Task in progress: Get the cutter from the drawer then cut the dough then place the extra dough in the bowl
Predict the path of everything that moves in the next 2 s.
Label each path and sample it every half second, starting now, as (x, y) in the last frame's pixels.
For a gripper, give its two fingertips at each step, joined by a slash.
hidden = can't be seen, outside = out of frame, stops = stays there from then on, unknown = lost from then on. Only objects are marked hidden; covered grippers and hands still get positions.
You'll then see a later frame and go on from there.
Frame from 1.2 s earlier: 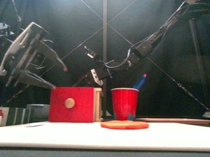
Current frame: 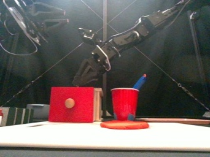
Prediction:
left gripper: (65, 13)/(68, 21) (62, 12)/(65, 20) (60, 12)/(64, 20) (60, 14)/(64, 22) (60, 15)/(63, 23)
right gripper: (73, 83)/(77, 86) (74, 89)/(79, 91) (75, 93)/(79, 95) (76, 81)/(78, 82) (75, 59)/(77, 60)

